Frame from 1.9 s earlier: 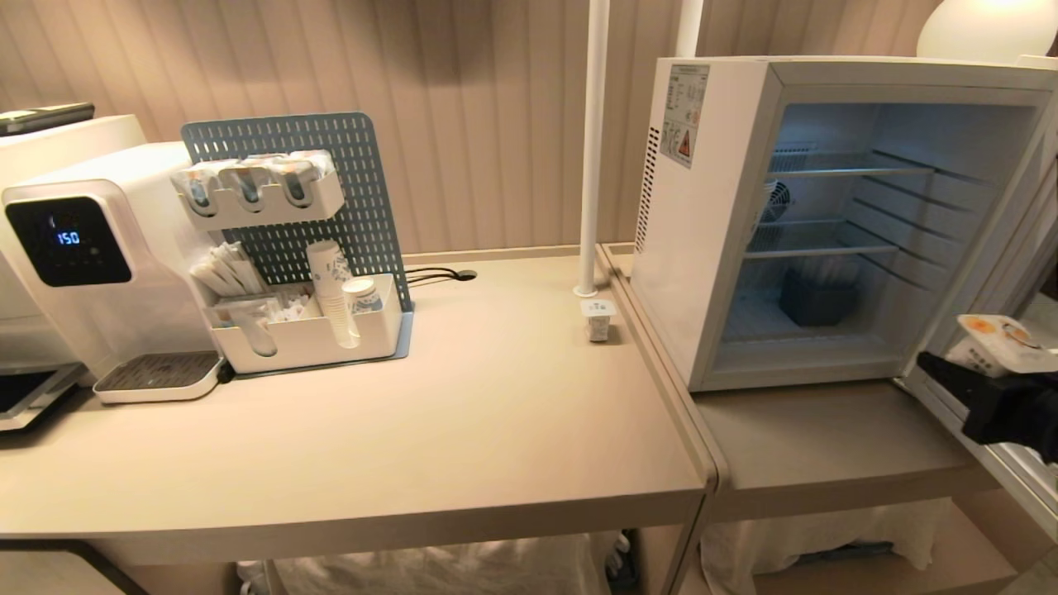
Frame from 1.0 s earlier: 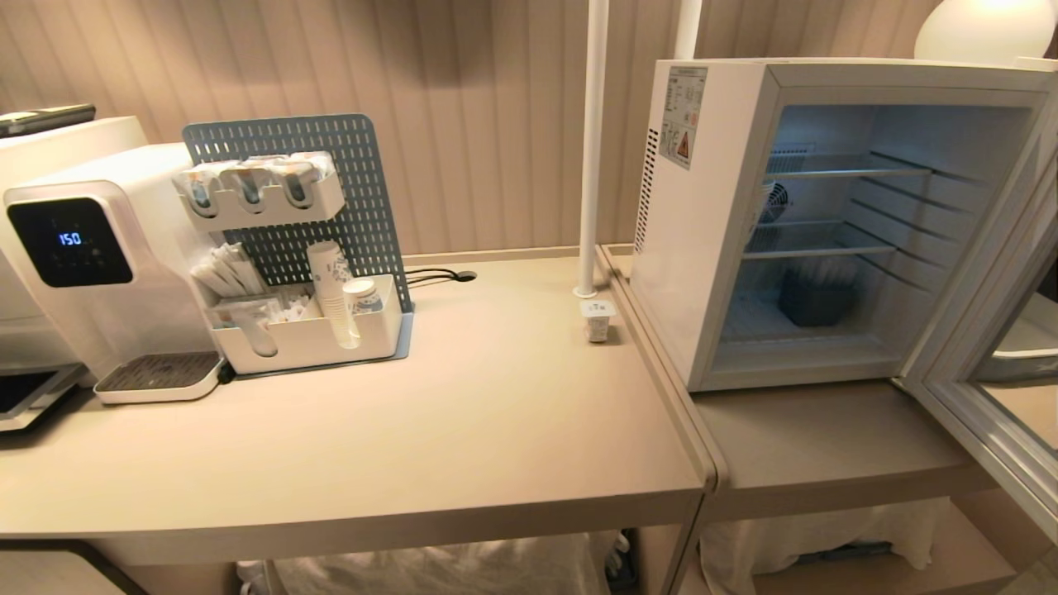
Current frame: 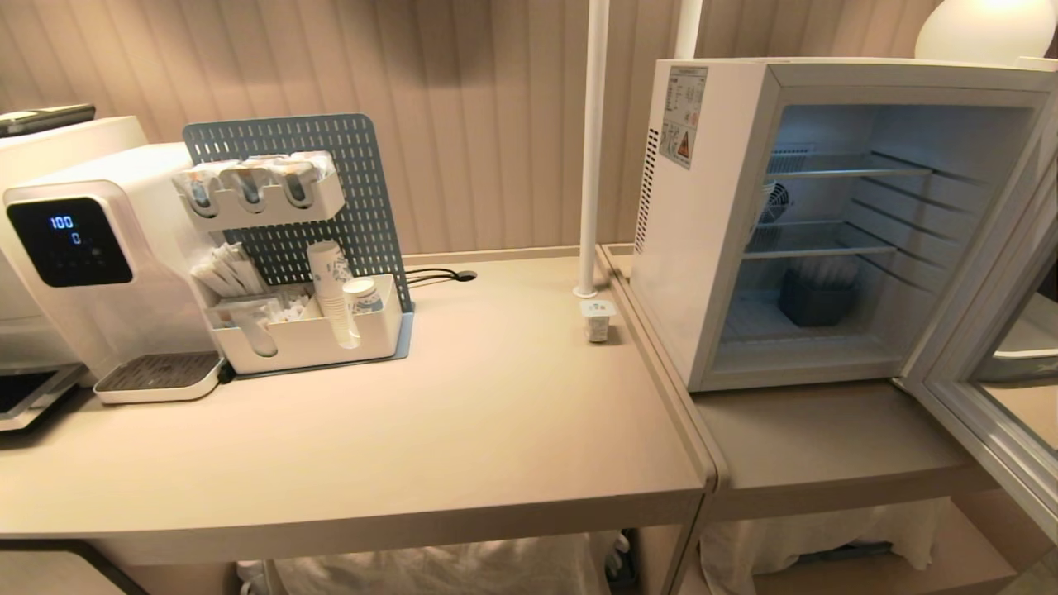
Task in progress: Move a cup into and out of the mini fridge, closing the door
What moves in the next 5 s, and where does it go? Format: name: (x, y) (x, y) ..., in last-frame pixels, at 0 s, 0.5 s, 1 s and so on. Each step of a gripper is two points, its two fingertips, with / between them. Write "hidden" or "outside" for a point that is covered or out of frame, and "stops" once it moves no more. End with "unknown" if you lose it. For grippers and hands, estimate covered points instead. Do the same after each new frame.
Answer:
white-framed glass mini fridge door: (1007, 331) (1007, 331) (1008, 334) (1026, 356) (1041, 367) hidden hidden hidden hidden hidden hidden

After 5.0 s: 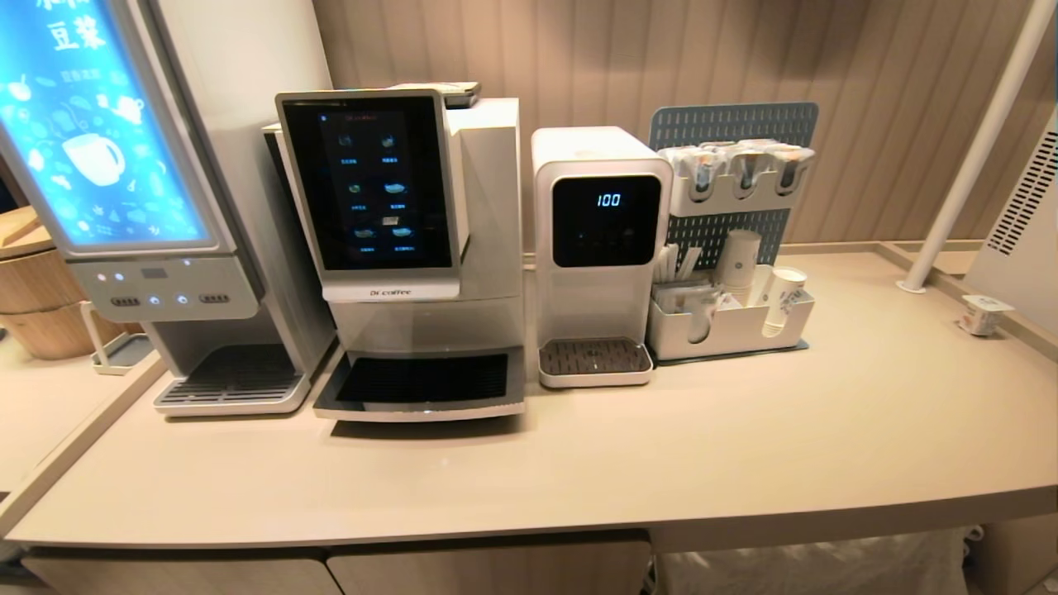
small white yogurt cup with orange-printed lid: hidden hidden (955, 440) (915, 424) (859, 403) (803, 381) (793, 379) stops
robot's right gripper: outside outside (925, 464)/(958, 460) (809, 411)/(837, 410) (776, 383)/(801, 381) (768, 381)/(791, 379) (762, 393)/(791, 390) (756, 396)/(798, 391) (766, 411)/(819, 405) (798, 441)/(869, 432) (873, 410)/(971, 398)

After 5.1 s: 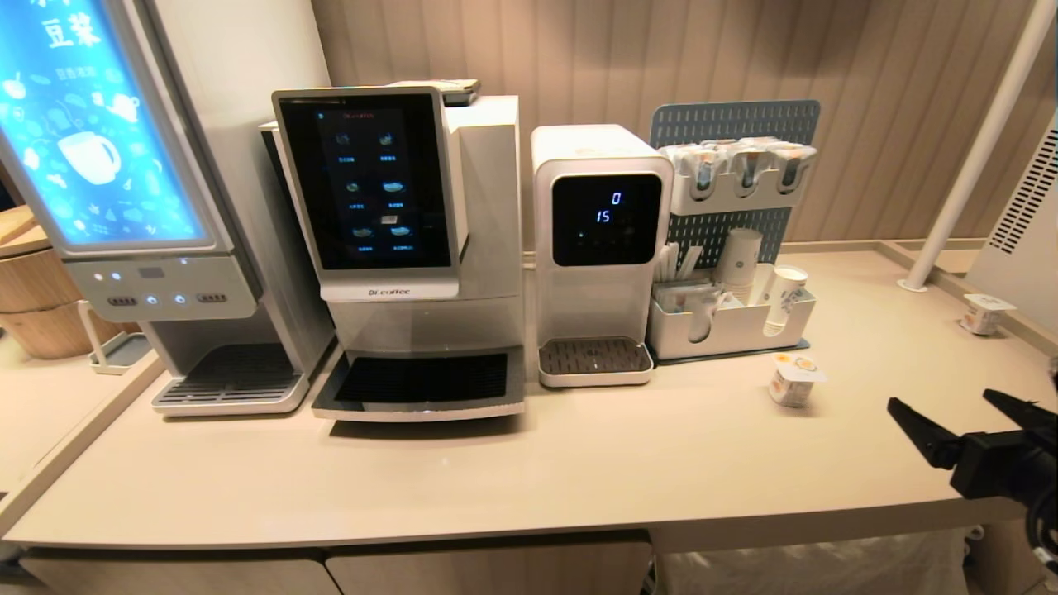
small white yogurt cup with orange-printed lid: (793, 380) (793, 380) (793, 380) (793, 380) (793, 380) (793, 380) (793, 380) (793, 380) (783, 381) (763, 382) (702, 383)
robot's right gripper: (890, 403)/(993, 390) outside stops

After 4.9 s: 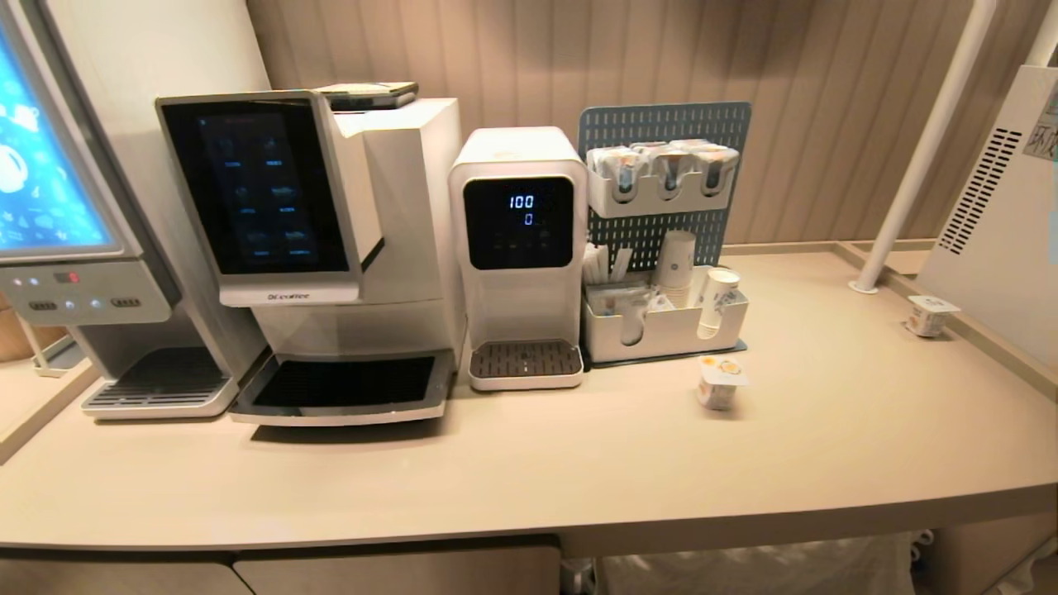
small white yogurt cup with orange-printed lid: (719, 383) (655, 384) (587, 385) (521, 388) (455, 390) (390, 392) (370, 392) (387, 353) (386, 344) (358, 341) (303, 343)
white-framed glass mini fridge door: hidden hidden hidden hidden (1048, 375) (1028, 363) (1022, 355) (1009, 298) (1002, 286) (982, 278) (953, 281)

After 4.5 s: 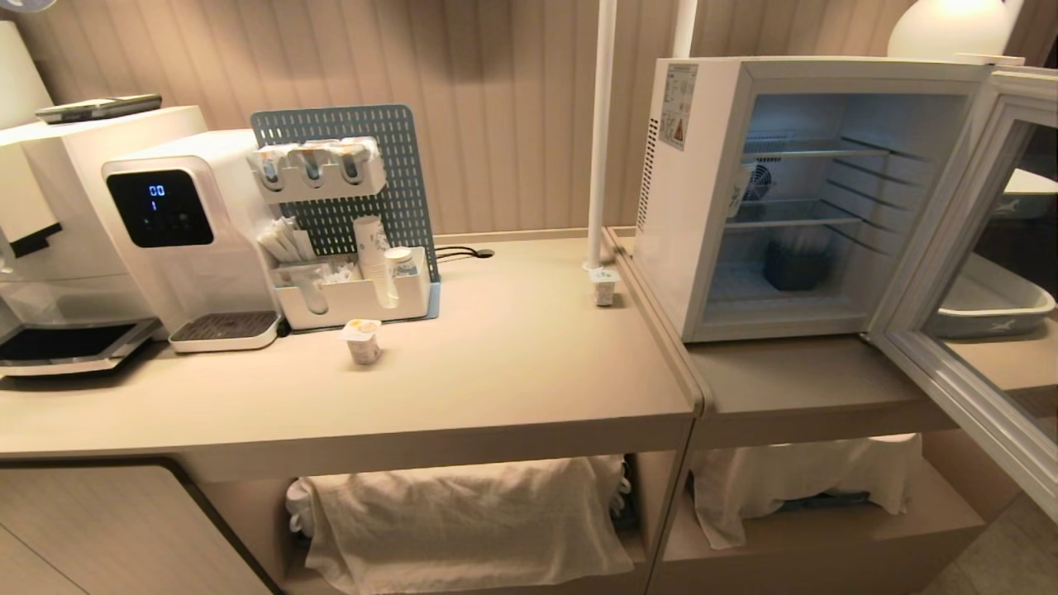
small white yogurt cup with orange-printed lid: (362, 340) (306, 343) (249, 345) (193, 348) (139, 350) (109, 350) (106, 350) stops
white-framed glass mini fridge door: (984, 278) (955, 281) (917, 283) (860, 285) (787, 288) (741, 289) (736, 289) (730, 289) (728, 289) (729, 289) (680, 295)
robot's right gripper: outside outside outside outside outside outside outside (1027, 358)/(1029, 359) (846, 342)/(846, 342) (729, 341)/(729, 341) (673, 325)/(674, 324)

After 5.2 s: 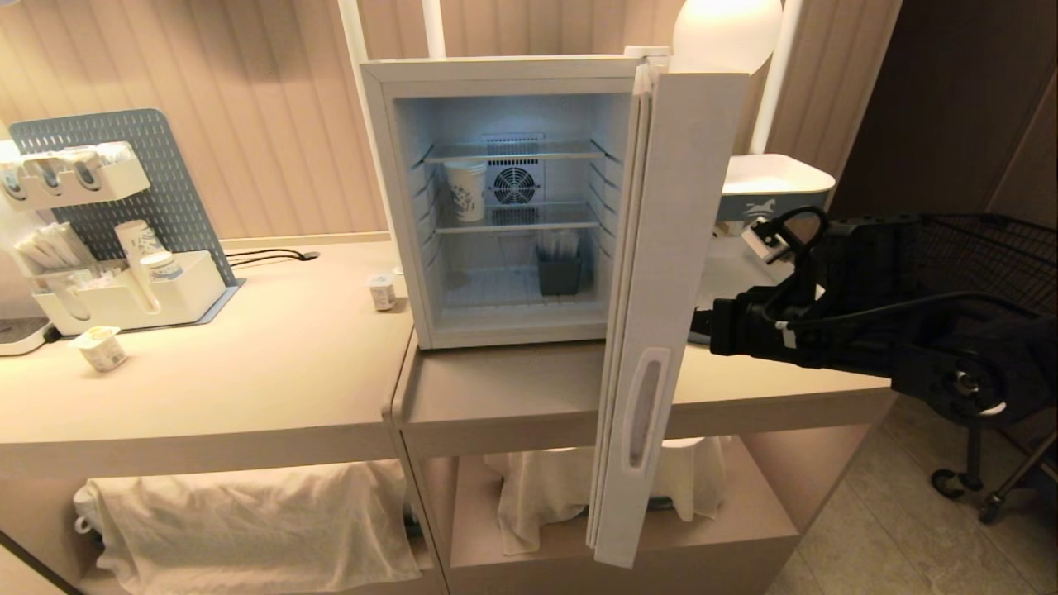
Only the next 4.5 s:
white-framed glass mini fridge door: (660, 297) (582, 276) (526, 253) (514, 218) stops
robot's right gripper: (660, 317)/(661, 317) (619, 309)/(620, 309) (575, 251)/(577, 250) (536, 257)/(537, 257) (558, 264)/(559, 264) (699, 229)/(701, 229) outside outside stops

